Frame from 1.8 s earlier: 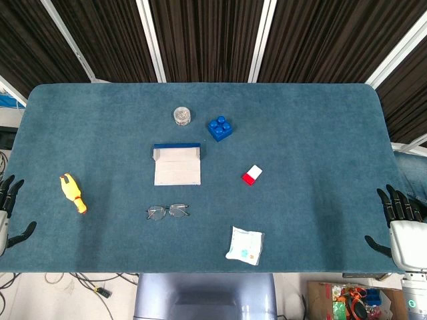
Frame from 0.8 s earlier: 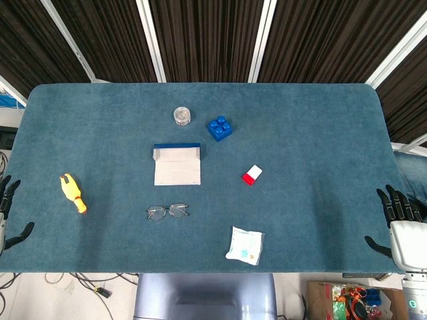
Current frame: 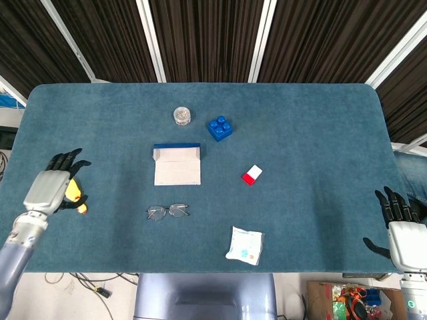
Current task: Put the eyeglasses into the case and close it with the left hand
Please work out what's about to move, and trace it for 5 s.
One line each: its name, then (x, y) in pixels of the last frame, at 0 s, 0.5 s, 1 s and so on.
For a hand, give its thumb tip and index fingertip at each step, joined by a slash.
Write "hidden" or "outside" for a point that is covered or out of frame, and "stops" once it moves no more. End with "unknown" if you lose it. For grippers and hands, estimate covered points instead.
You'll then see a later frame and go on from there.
left robot hand: (87, 196)/(90, 163) (125, 198)/(129, 176) (151, 201)/(155, 189) (159, 208)/(161, 201) (163, 212)/(164, 207) (164, 210)/(164, 205) stops
right robot hand: (364, 239)/(376, 191) (365, 238)/(378, 190) (366, 237)/(380, 189) (367, 237)/(381, 189) stops

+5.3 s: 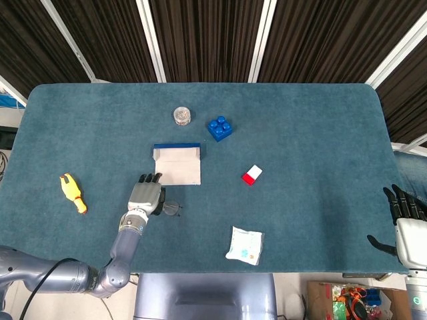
wire-frame eyeglasses: (161, 208) (162, 182) (166, 166) (172, 162) (177, 162) stops
left robot hand: (161, 206)/(163, 203) (163, 182)/(163, 179) (166, 167)/(167, 164) (173, 163)/(174, 160) (178, 163)/(178, 160) (176, 163)/(177, 159) (177, 163)/(178, 159) (179, 163)/(179, 154) (176, 165)/(176, 144) (167, 183)/(170, 155) (169, 187)/(172, 159)

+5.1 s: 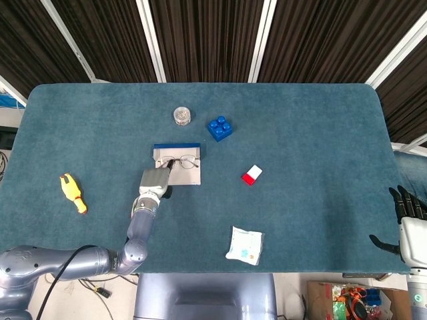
left robot hand: (169, 187)/(173, 160) (173, 187)/(176, 160) (172, 185)/(175, 158) (174, 182)/(176, 155) (174, 181)/(176, 154) (171, 182)/(173, 154) (168, 182)/(170, 154) (170, 181)/(172, 152) (172, 180)/(174, 151) (175, 181)/(178, 154) (174, 189)/(180, 159)

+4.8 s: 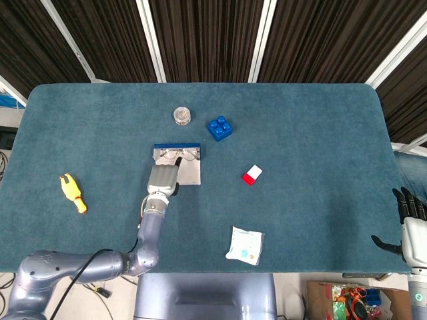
wire-frame eyeglasses: (179, 154) (179, 154) (179, 154) (179, 154) (179, 154) (180, 152) (180, 148) stops
blue glasses case: (177, 164) (177, 164) (177, 164) (177, 164) (177, 164) (178, 161) (178, 155) (179, 148) stops
left robot hand: (177, 183)/(181, 157) (170, 194)/(179, 160) (170, 189)/(180, 157) (173, 187)/(182, 159) (173, 185)/(184, 158) (173, 182)/(184, 156) (171, 172)/(182, 152) (171, 160)/(179, 140) (171, 161)/(178, 143) stops

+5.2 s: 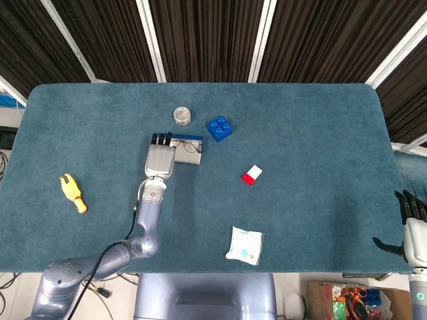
wire-frame eyeglasses: (181, 145) (175, 159) (175, 161) (179, 159) (180, 157) (181, 157) hidden hidden hidden hidden hidden
blue glasses case: (179, 148) (173, 160) (173, 161) (177, 160) (179, 158) (180, 157) stops
left robot hand: (168, 161)/(175, 145) (159, 170)/(164, 155) (162, 166)/(167, 153) (166, 161)/(171, 148) (168, 157)/(174, 145) (170, 154)/(175, 143) (171, 152)/(177, 144) (174, 152)/(179, 144) (176, 151)/(182, 139) (178, 150)/(184, 129) (178, 147)/(187, 120)

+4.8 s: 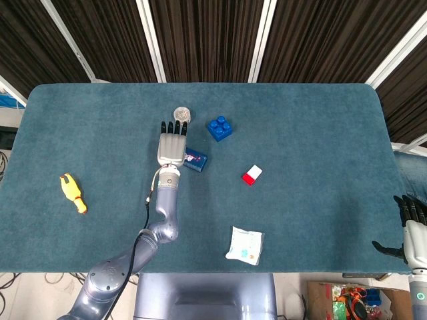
left robot hand: (178, 149)/(185, 123) (179, 144)/(189, 115) (171, 152)/(183, 127) (171, 164)/(182, 138) (178, 165)/(189, 142) (179, 165)/(190, 144) (179, 165)/(189, 144) (179, 163)/(189, 144) (178, 163)/(189, 143) (171, 167)/(183, 135) (111, 180)/(116, 139)
right robot hand: (373, 241)/(394, 196) (372, 241)/(393, 197) (372, 241)/(393, 197) (373, 241)/(394, 198) (372, 242)/(392, 199) (372, 242)/(391, 200) (372, 242)/(390, 200) (372, 243)/(390, 201) (372, 243)/(390, 201) (373, 241)/(390, 199) (369, 234)/(390, 187)

